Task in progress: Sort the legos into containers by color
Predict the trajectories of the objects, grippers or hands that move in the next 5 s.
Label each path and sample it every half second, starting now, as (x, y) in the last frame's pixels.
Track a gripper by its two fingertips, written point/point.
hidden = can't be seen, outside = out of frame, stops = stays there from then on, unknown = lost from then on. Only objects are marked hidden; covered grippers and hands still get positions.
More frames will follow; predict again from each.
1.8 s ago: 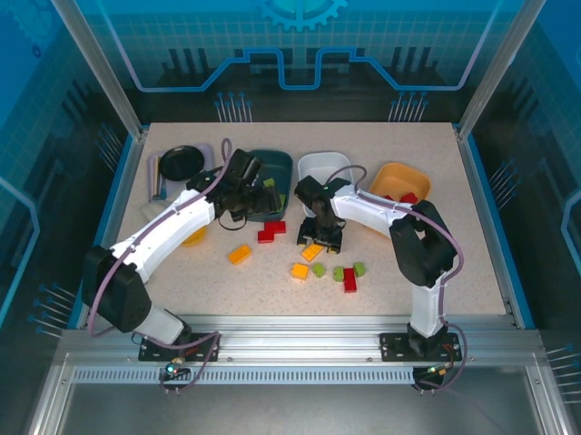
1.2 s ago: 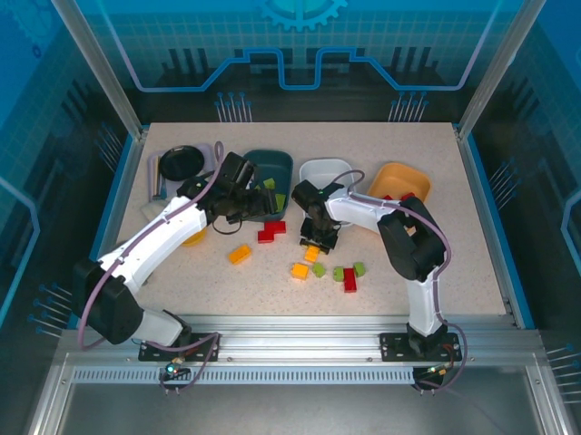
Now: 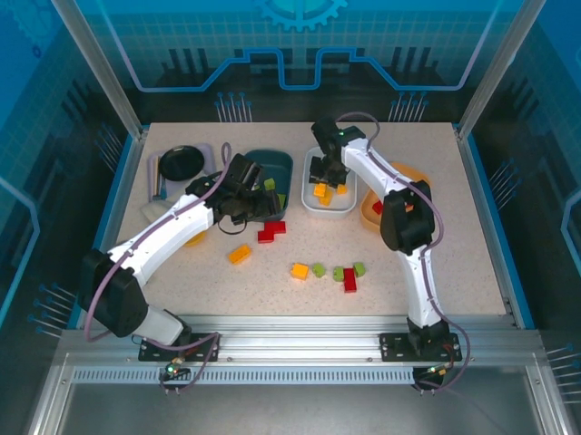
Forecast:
small green lego brick: (319, 269) (319, 269) (319, 269) (319, 269) (319, 269) (319, 269) (319, 269) hidden hidden hidden (261, 173)
robot's left gripper: (252, 214)/(275, 208) (264, 227)/(286, 222) (261, 234)/(283, 230) (274, 236)/(296, 235) (275, 245)/(295, 243) (313, 254)/(329, 261) (309, 263)/(326, 277) (312, 267)/(322, 275) (291, 224)/(301, 226) (249, 175)/(258, 172) (252, 173)/(267, 166)
robot's right gripper: (316, 184)/(325, 186) (316, 171)/(330, 176) (326, 167)/(344, 169) (343, 224)/(362, 221) (326, 260)/(341, 253) (356, 242)/(377, 237) (380, 230)/(402, 233) (375, 232)/(396, 235) (360, 232)/(378, 233) (313, 219)/(330, 214) (305, 219)/(322, 213)

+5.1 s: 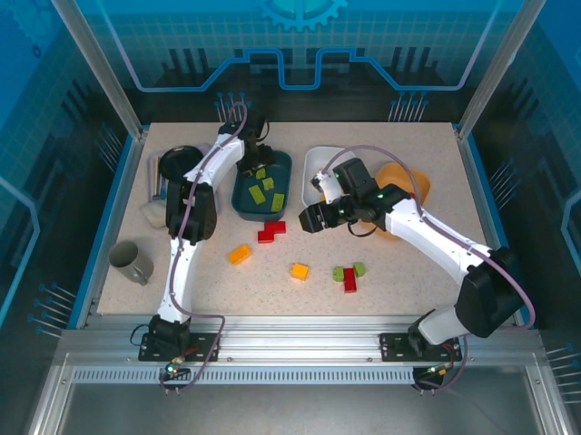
long red lego brick: (350, 280) (350, 280) (350, 280) (350, 280) (350, 279) hidden hidden (389, 186) hidden (389, 186) (389, 186)
robot's left gripper: (252, 174)/(269, 165) (249, 173)/(269, 161) (252, 226)/(275, 218) (254, 230)/(277, 224) (254, 229)/(277, 223) (269, 225)/(292, 220) (300, 227)/(321, 227) (331, 255)/(350, 267) (325, 270)/(344, 286) (331, 272)/(341, 280) (325, 254)/(334, 261)
robot's right gripper: (302, 222)/(319, 215) (296, 245)/(313, 233) (348, 284)/(372, 280) (339, 292)/(360, 289) (347, 286)/(358, 284) (375, 213)/(384, 215) (380, 180)/(391, 186) (384, 179)/(400, 189) (387, 214)/(406, 224) (390, 224)/(410, 233) (388, 228)/(407, 236)

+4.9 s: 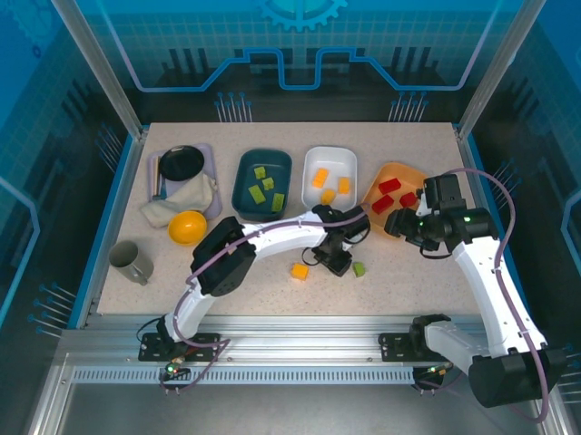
square yellow lego brick: (300, 271) (300, 271) (300, 271) (300, 271) (300, 271) (300, 271) hidden (345, 163) (343, 165) (339, 167) (338, 168)
robot's left gripper: (328, 264)/(337, 271) (280, 198)/(291, 199) (270, 166)/(279, 165) (264, 169)/(283, 165) (242, 179)/(264, 169) (231, 214)/(252, 202) (248, 223)/(271, 215) (270, 221)/(292, 217) (302, 225)/(324, 227) (335, 247)/(355, 255) (347, 265)/(367, 278)
robot's right gripper: (390, 227)/(409, 236) (346, 229)/(364, 228) (316, 209)/(333, 207) (296, 219)/(313, 213) (288, 270)/(304, 249) (297, 283)/(307, 268) (314, 237)/(320, 233) (334, 169)/(341, 169) (334, 165)/(349, 166) (354, 164)/(372, 167) (385, 204)/(408, 212)

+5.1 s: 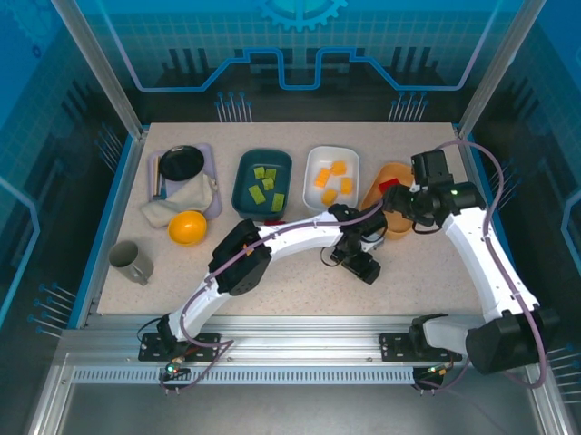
robot's left gripper: (347, 267)/(367, 281) (352, 269)/(363, 277) (341, 254)/(351, 261) (271, 194)/(282, 195) (249, 205)/(260, 206) (242, 200)/(265, 202) (208, 205)/(237, 195) (190, 231)/(218, 217) (191, 235)/(219, 221) (209, 234)/(236, 222) (276, 221)/(302, 218)
robot's right gripper: (388, 203)/(411, 212) (395, 206)/(418, 215) (393, 205)/(413, 213) (317, 201)/(335, 200) (288, 207)/(304, 206) (271, 239)/(291, 232) (257, 251)/(285, 243) (258, 243)/(284, 240) (263, 240)/(279, 240) (278, 241)/(292, 241) (366, 206)/(381, 210)

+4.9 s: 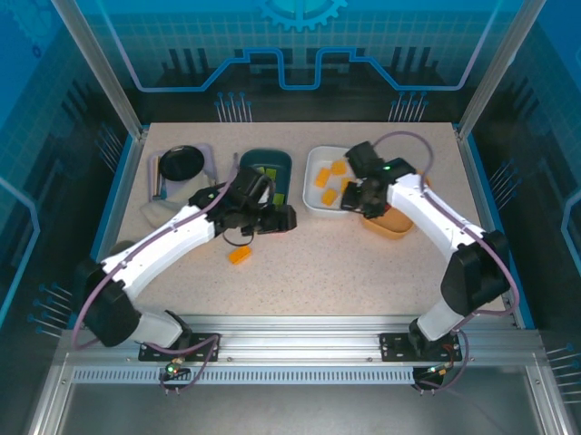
long yellow lego brick: (240, 255) (240, 255) (240, 255) (240, 255) (240, 255) (239, 255) (259, 224) (279, 203) (296, 196) (314, 189) hidden
robot's left gripper: (265, 227)/(291, 223) (294, 212)/(318, 210) (274, 228)/(301, 225) (227, 256)/(256, 245) (224, 264)/(250, 246) (229, 265)/(251, 249) (238, 248)/(253, 239) (299, 189)/(316, 183) (316, 189)/(332, 185) (315, 193)/(336, 185) (272, 173)/(292, 157)
robot's right gripper: (348, 207)/(362, 211) (384, 218)/(398, 220) (380, 212)/(403, 215) (328, 207)/(351, 203) (303, 227)/(323, 222) (299, 231)/(317, 226) (300, 221)/(316, 218) (345, 178)/(364, 186) (348, 182)/(366, 191) (345, 186)/(365, 194) (311, 217)/(331, 213)

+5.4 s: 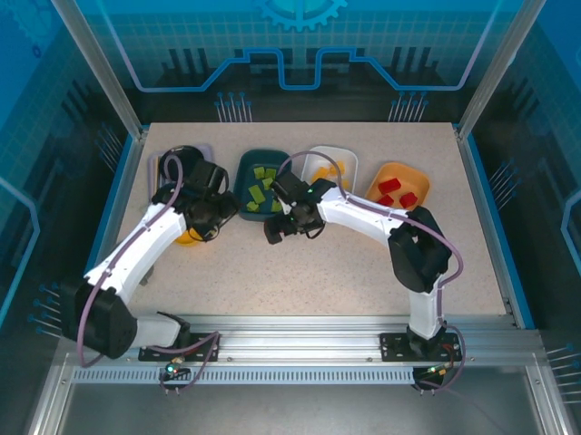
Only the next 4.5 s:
robot's left gripper: (215, 228)/(235, 210) (203, 239)/(226, 220) (203, 240)/(226, 222) (215, 238)/(237, 221) (273, 219)/(297, 209) (282, 210)/(306, 202) (282, 210)/(306, 201) (267, 206)/(296, 194) (206, 208)/(238, 195) (175, 219)/(207, 213)
robot's right gripper: (275, 237)/(303, 227) (266, 243)/(296, 237) (264, 230)/(284, 228) (296, 231)/(315, 229) (376, 207)/(397, 211) (378, 214)/(397, 214) (374, 213)/(399, 209) (381, 200)/(411, 204) (399, 189)/(432, 200) (396, 212)/(428, 214)

